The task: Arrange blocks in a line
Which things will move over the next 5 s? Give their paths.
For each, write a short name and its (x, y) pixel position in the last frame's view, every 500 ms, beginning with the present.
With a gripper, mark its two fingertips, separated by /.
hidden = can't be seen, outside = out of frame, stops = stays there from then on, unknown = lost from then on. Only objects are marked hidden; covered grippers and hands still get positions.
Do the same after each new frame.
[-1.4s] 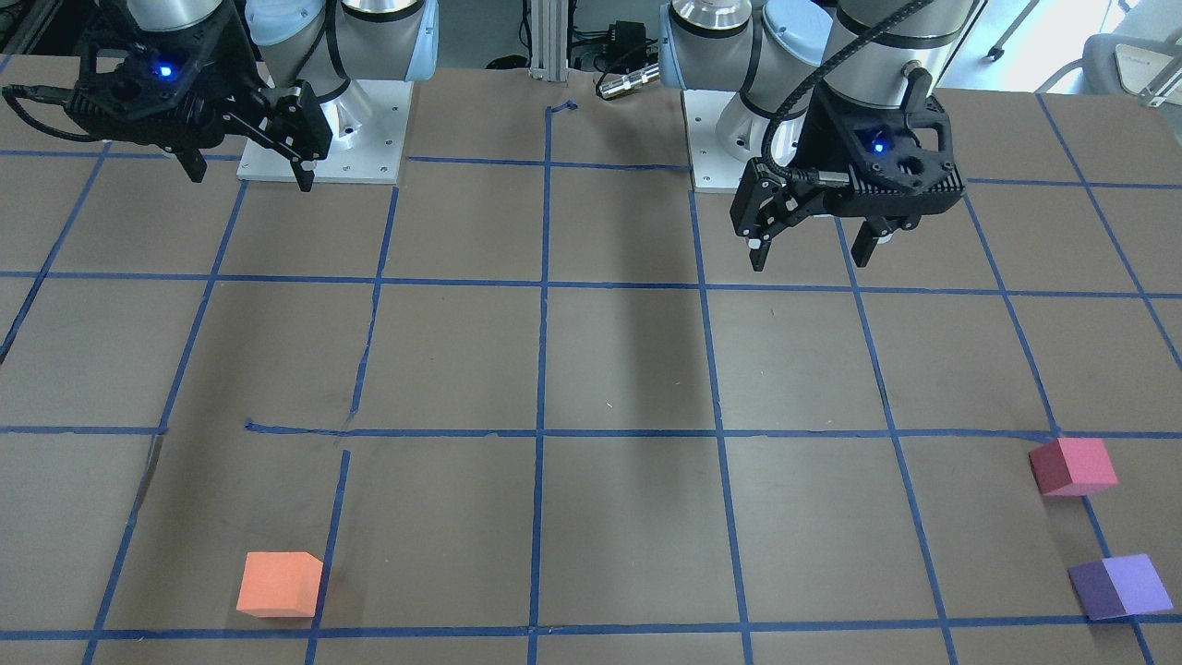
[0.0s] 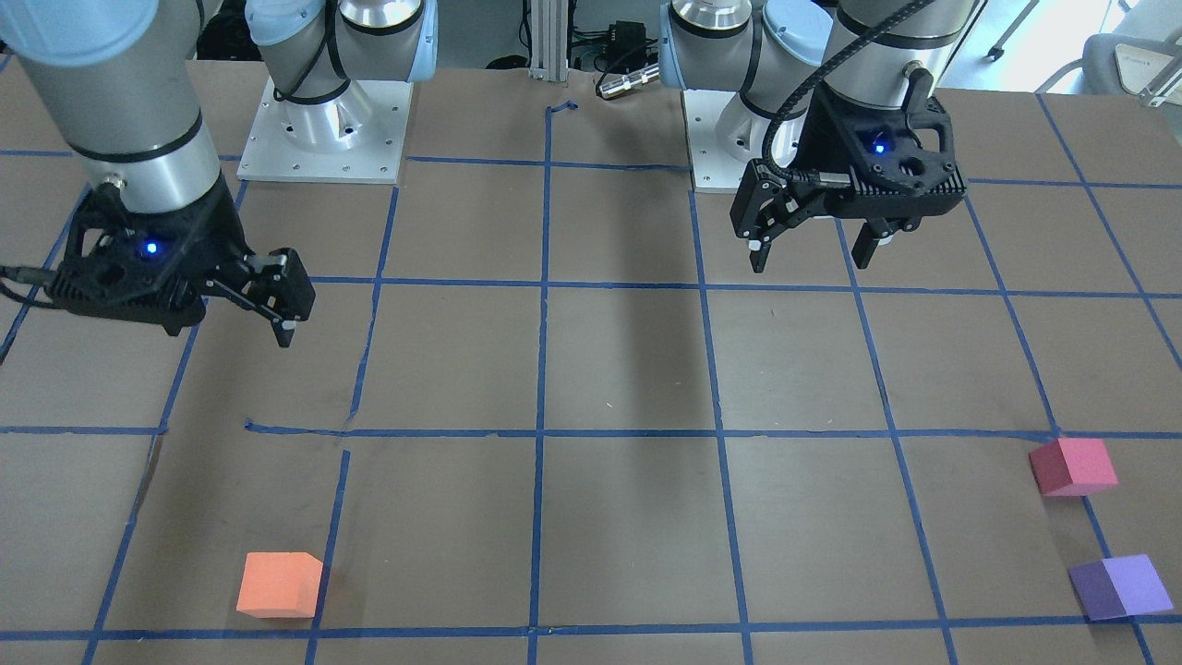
orange block: (279, 584) (279, 584) (279, 584) (279, 584) (279, 584) (279, 584) (295, 580) (351, 567) (486, 537) (622, 508) (651, 509)
robot's right gripper: (283, 351)/(182, 342) (310, 496)/(217, 496) (329, 555)/(245, 558) (326, 588)/(244, 590) (312, 603)/(231, 604) (320, 603)/(248, 603) (319, 606)/(267, 604) (464, 572)/(413, 566) (601, 539)/(558, 533) (667, 529)/(627, 526) (680, 535)/(628, 532)

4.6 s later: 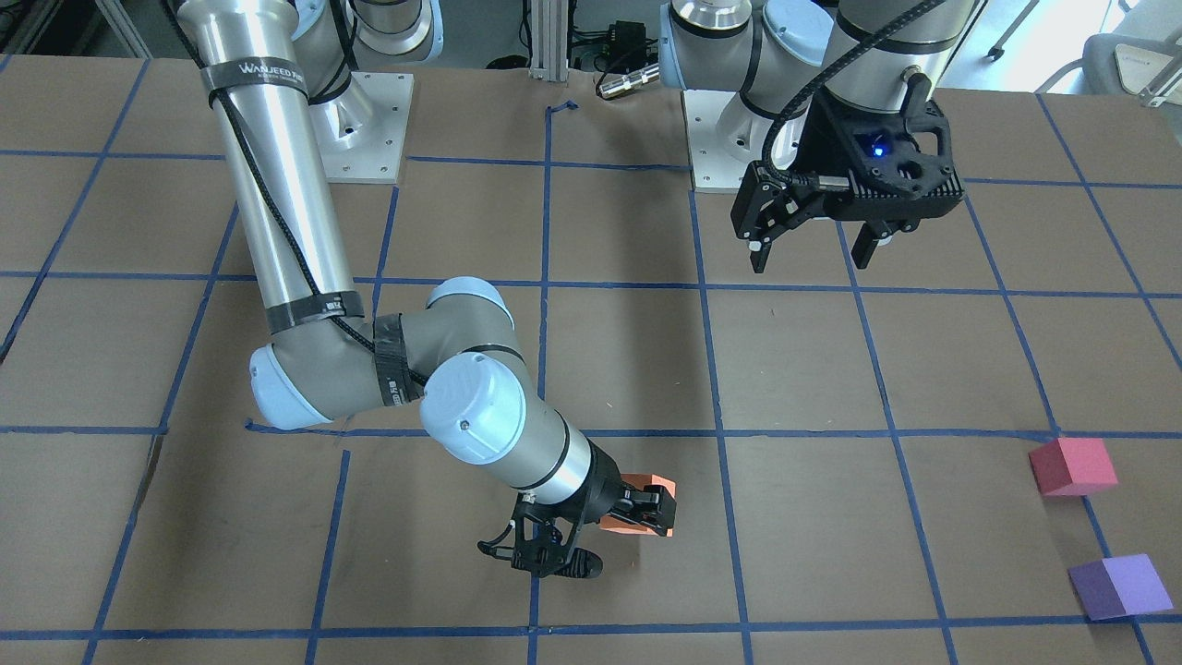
orange block: (637, 504) (653, 510) (669, 515) (682, 519) (682, 519) (682, 519) (682, 519) (682, 519) (682, 519) (682, 519) hidden
robot's left gripper: (853, 263)/(761, 267) (856, 257)/(764, 262) (853, 267)/(761, 272) (809, 369)/(725, 371) (771, 450)/(697, 452) (740, 481)/(670, 479) (722, 495)/(654, 472) (719, 522)/(655, 485) (714, 527)/(652, 490) (711, 534)/(651, 498) (708, 542)/(647, 504)
robot's right gripper: (669, 531)/(629, 528) (682, 536)/(626, 532) (663, 545)/(595, 540) (515, 519)/(438, 510) (373, 361)/(277, 362) (285, 281)/(176, 287) (277, 253)/(165, 258) (289, 234)/(180, 235) (318, 232)/(214, 233) stops

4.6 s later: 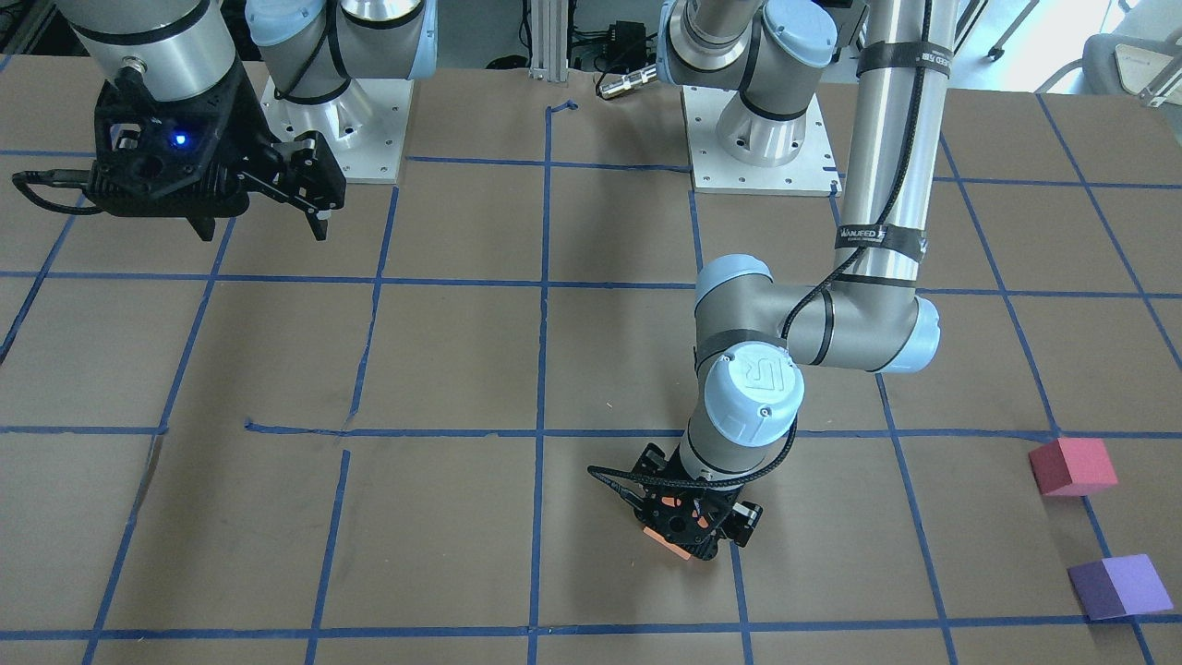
orange block: (682, 519) hidden hidden hidden hidden (1021, 516) (1073, 517) (1126, 519) (1129, 519) (1121, 519) (1114, 519)
robot's left gripper: (711, 535)/(651, 498) (707, 542)/(647, 505) (699, 538)/(660, 514) (768, 540)/(724, 523) (941, 531)/(889, 524) (1118, 503)/(1063, 498) (1165, 518)/(1115, 515) (1153, 525)/(1110, 525) (1150, 521)/(1111, 525) (1137, 520)/(1098, 524) (1125, 524)/(1086, 526)

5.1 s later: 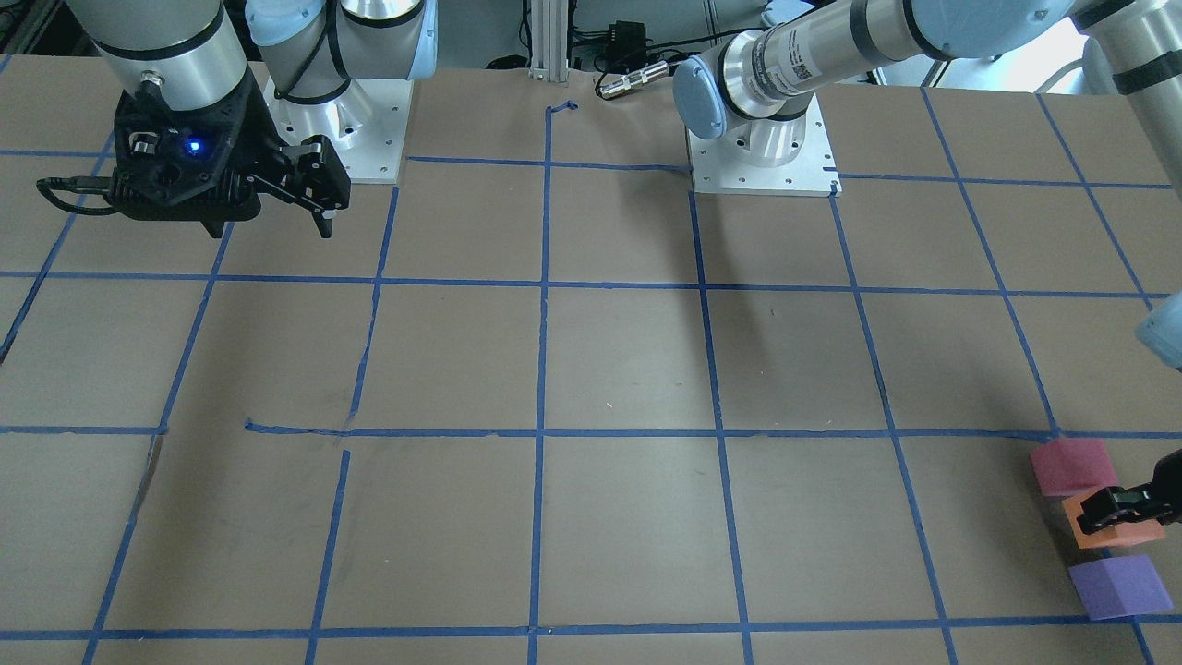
robot's left gripper: (1124, 525)/(1085, 526) (1112, 527)/(1073, 528) (1106, 531)/(1068, 531) (1109, 536)/(1069, 535) (1109, 537)/(1069, 536) (1108, 536)/(1069, 535) (1108, 535)/(1069, 534) (1108, 534)/(1067, 533) (1125, 534)/(1069, 532) outside/(1125, 502) outside/(1159, 368)
robot's right gripper: (324, 231)/(224, 231) (323, 229)/(224, 229) (321, 224)/(221, 224) (321, 213)/(221, 213) (322, 208)/(222, 209) (323, 207)/(223, 209) (322, 214)/(222, 214) (321, 211)/(220, 210) stops

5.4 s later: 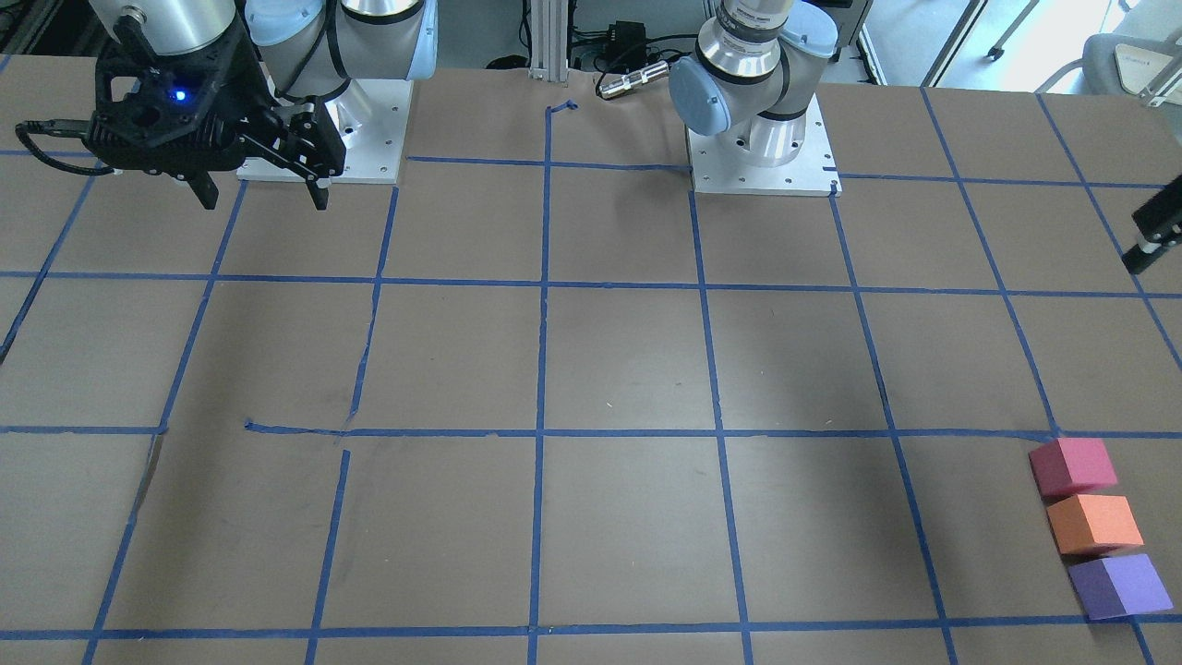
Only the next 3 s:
robot's left gripper: outside/(1115, 254) (992, 252)/(897, 241) (830, 237)/(736, 227) (823, 235)/(728, 229) stops

